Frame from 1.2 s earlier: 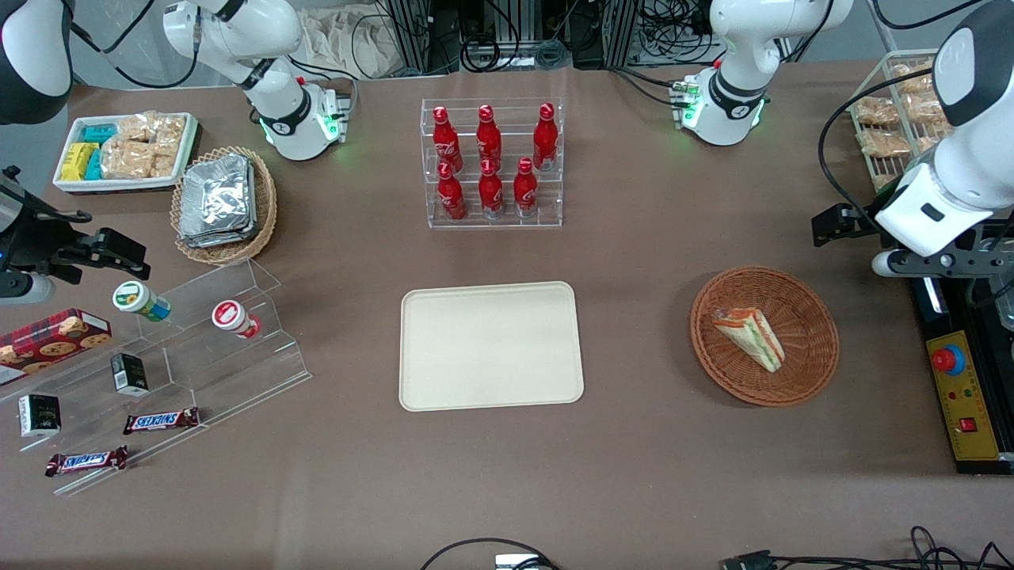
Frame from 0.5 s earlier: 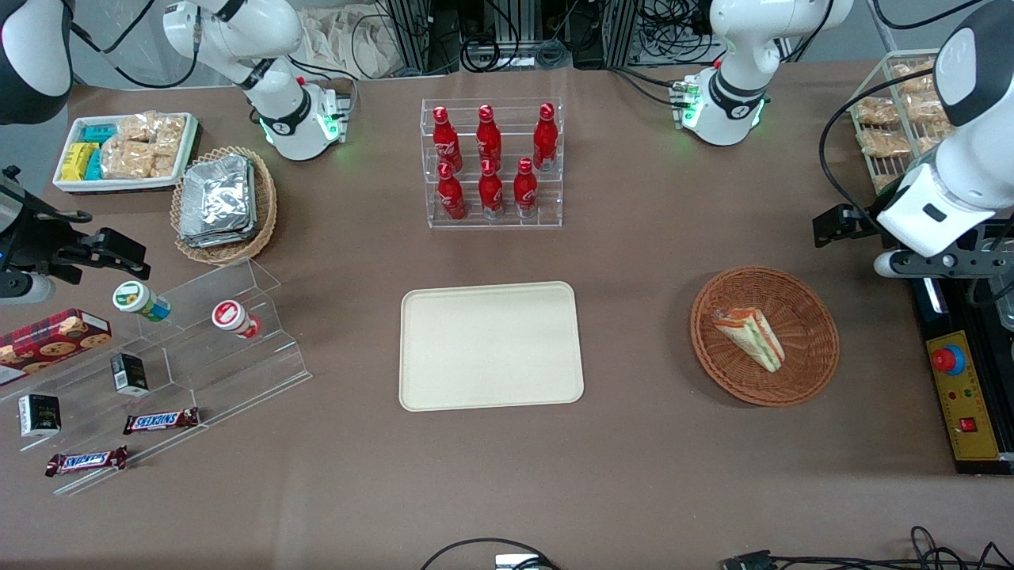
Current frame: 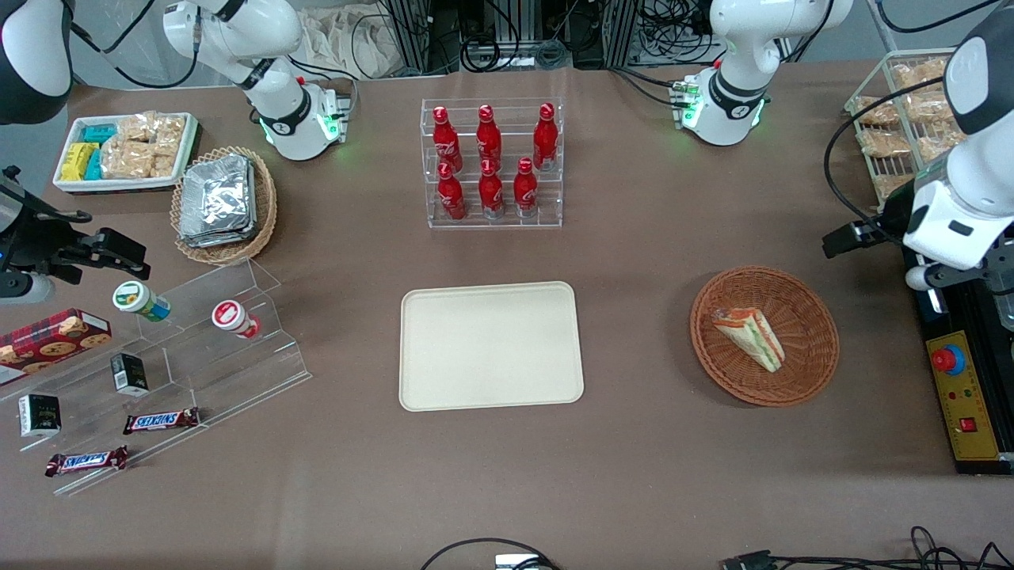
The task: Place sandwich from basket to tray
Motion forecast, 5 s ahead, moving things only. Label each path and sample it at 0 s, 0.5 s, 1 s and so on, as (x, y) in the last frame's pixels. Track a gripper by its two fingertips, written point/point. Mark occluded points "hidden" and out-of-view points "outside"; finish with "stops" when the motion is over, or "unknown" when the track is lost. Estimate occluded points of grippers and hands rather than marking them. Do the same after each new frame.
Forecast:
wrapped triangle sandwich: (753, 337) (753, 337) (753, 337) (753, 337) (753, 337) (753, 337) (751, 337) (753, 335) (712, 337) hidden hidden
gripper: (829, 252)/(885, 235) (807, 287)/(851, 257) (780, 325)/(818, 296) (759, 343)/(793, 314) (739, 351)/(770, 323) (735, 346)/(761, 321) (742, 339)/(752, 331) (751, 328)/(760, 325) (716, 327)/(726, 329) (629, 324)/(638, 325) (570, 328)/(578, 328)

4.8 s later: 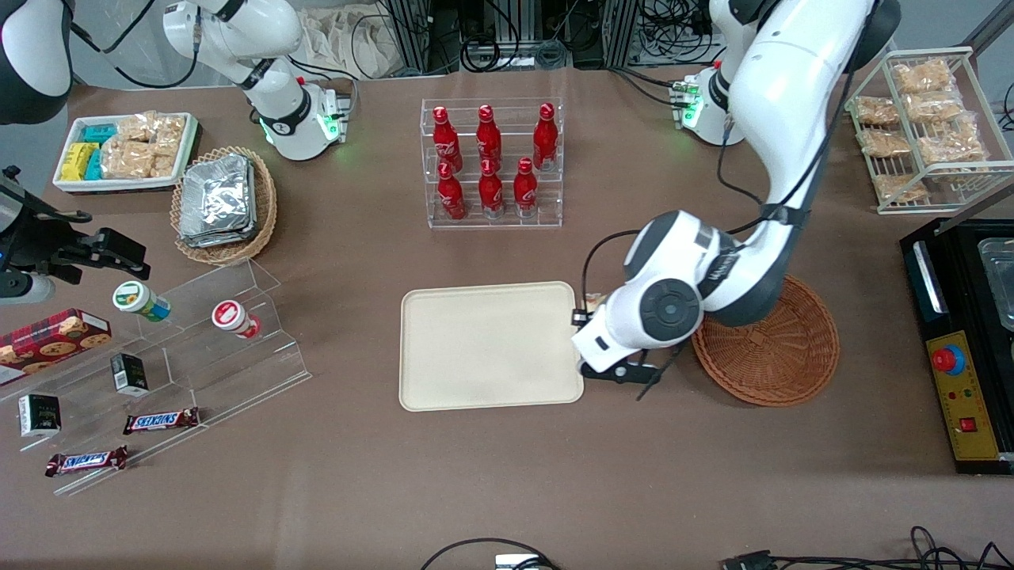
gripper: (593, 324)/(602, 325) (559, 331)/(567, 332) (559, 334)/(566, 335) (547, 337)/(577, 339) (577, 337)/(626, 335) (702, 293)/(761, 289) (777, 247)/(841, 246) (784, 240)/(846, 240) (786, 237)/(849, 236) (800, 239)/(863, 238) (800, 240)/(863, 238)

